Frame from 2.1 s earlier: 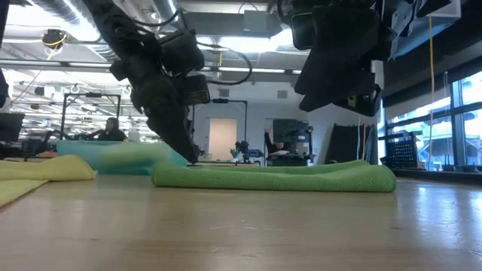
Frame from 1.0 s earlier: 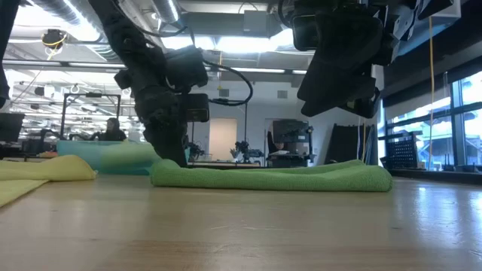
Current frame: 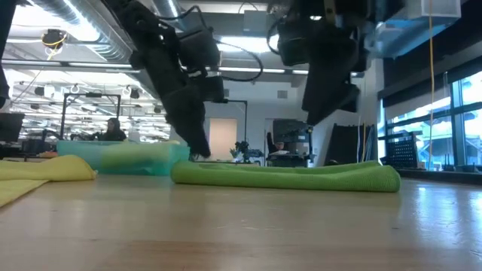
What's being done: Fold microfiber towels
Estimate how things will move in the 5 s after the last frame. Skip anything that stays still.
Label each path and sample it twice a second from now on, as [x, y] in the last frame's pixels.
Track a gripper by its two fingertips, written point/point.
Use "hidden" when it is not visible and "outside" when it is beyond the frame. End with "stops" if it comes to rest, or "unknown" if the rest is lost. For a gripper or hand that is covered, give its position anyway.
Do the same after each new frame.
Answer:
green microfiber towel: [285, 177] [285, 177] [285, 177] [285, 177] [285, 177] [285, 177] [300, 178] stops
robot's left gripper: [208, 156]/[208, 155] [228, 111]/[236, 103] [224, 99]/[235, 87] [221, 108]/[232, 96] [219, 109]/[231, 96] [253, 157]/[264, 140] [277, 152]/[287, 133] [283, 150]/[293, 131] [283, 150]/[294, 131] [276, 150]/[286, 132] [262, 172]/[273, 156]
robot's right gripper: [306, 112]/[310, 125] [290, 118]/[291, 130] [318, 154]/[316, 166] [376, 167]/[373, 179] [356, 167]/[352, 183] [285, 152]/[281, 163] [306, 169]/[301, 182] [309, 156]/[305, 166] [321, 172]/[317, 180] [295, 152]/[293, 161] [304, 170]/[300, 186]

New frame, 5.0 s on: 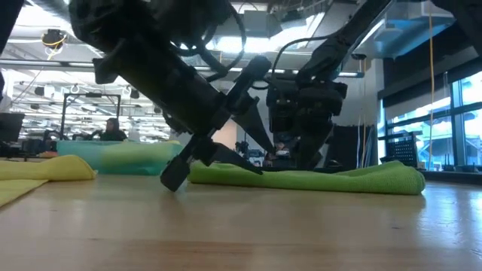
green microfiber towel: [303, 179] [313, 181] [310, 180] [311, 180] [318, 181] [321, 180] [339, 170] [339, 130] [320, 83] [319, 36] [329, 34]
robot's left gripper: [262, 172]/[273, 156] [280, 165]/[291, 147] [263, 177]/[275, 161] [265, 180]/[277, 165] [264, 181]/[277, 166] [266, 189]/[282, 171] [262, 186]/[279, 167] [273, 154]/[284, 135] [247, 58]/[256, 47] [239, 55]/[245, 46] [305, 66]/[312, 47]
robot's right gripper: [304, 170]/[300, 186] [310, 172]/[308, 185] [304, 167]/[302, 177] [313, 175]/[311, 190] [319, 181]/[316, 200] [304, 190]/[304, 191] [331, 168]/[331, 168] [325, 90]/[325, 90] [324, 64]/[324, 64] outside outside

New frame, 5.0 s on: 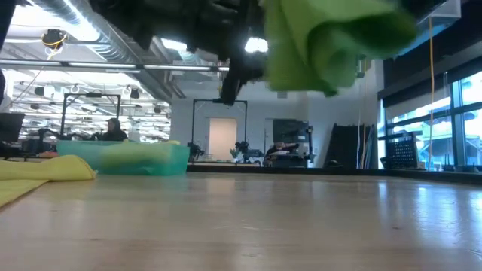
green microfiber towel: [329, 34] [329, 72] [348, 142] [340, 180] [334, 176] [327, 169] [329, 168] [333, 169] [355, 177] [360, 179] [360, 179]
robot's left gripper: [305, 66]/[312, 47] [302, 89]/[311, 70] [292, 150]/[305, 129] [263, 170]/[280, 137] [258, 164]/[276, 125] [296, 118]/[311, 79] [272, 139]/[284, 127] [288, 147]/[299, 137] [305, 170]/[317, 159] [307, 135]/[319, 121] [290, 104]/[304, 81]
robot's right gripper: outside [289, 34]/[289, 36] [294, 125]/[295, 127] [293, 166]/[294, 167] [285, 133]/[296, 162] [299, 107]/[305, 143] [307, 106]/[312, 143] [310, 98]/[316, 136] [329, 99]/[336, 137] [366, 158]/[364, 186] [342, 164]/[337, 191]

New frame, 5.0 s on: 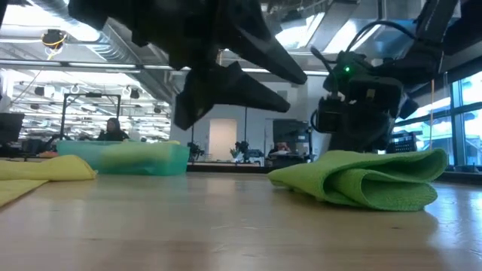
green microfiber towel: [360, 179] [370, 185] [354, 189] [351, 192] [349, 195] [364, 194] [383, 193] [392, 193] [267, 149] [184, 75] [111, 78]
robot's left gripper: [290, 104]/[304, 81] [333, 131]/[349, 109] [355, 143]/[374, 124] [271, 143]/[282, 126] [309, 174]/[320, 157] [372, 194]/[396, 183] [379, 204]/[408, 189] [364, 209]/[390, 196] [242, 124]/[251, 116] [180, 11]/[187, 3] outside
robot's right gripper: [342, 164]/[337, 191] [367, 153]/[369, 194] [402, 159]/[412, 208] [395, 167]/[405, 210] [394, 167]/[404, 210] [410, 167]/[421, 213] [366, 172]/[383, 209] [358, 173]/[358, 175] [287, 112]/[287, 114] [214, 50]/[214, 51] [141, 54]/[141, 55]

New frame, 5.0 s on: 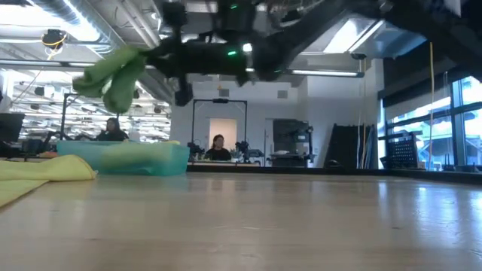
green microfiber towel: [111, 78] [95, 107] [107, 126] [110, 116] [117, 115] [130, 126] [143, 136] [149, 145] stops
robot's right gripper: [141, 54]/[141, 55] [114, 90]/[115, 91] [125, 114]/[125, 116] [124, 111]/[125, 112] [133, 75]/[133, 76] [130, 113]/[130, 114] [169, 131]/[170, 132] [180, 137]/[182, 138] [172, 140]/[176, 142] [173, 134]/[178, 139] [163, 119]/[176, 129]

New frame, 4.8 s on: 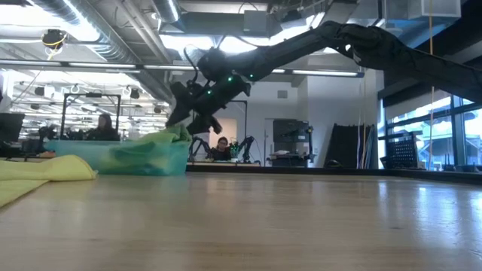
green microfiber towel: [153, 145] [153, 145] [153, 145] [153, 145] [153, 145] [153, 145] [153, 145] [159, 135] [164, 125] [172, 108] [206, 85]
robot's left gripper: outside outside [161, 37]/[165, 34] [163, 91]/[160, 91] [174, 108]/[169, 107] [180, 125]/[172, 122] [180, 135]/[171, 132] [170, 132]/[168, 131] [156, 117]/[156, 117] [176, 86]/[176, 86] [207, 50]/[207, 50]
robot's right gripper: [166, 126]/[179, 135] [182, 102]/[194, 111] [218, 43]/[223, 54] outside outside outside outside outside outside stops

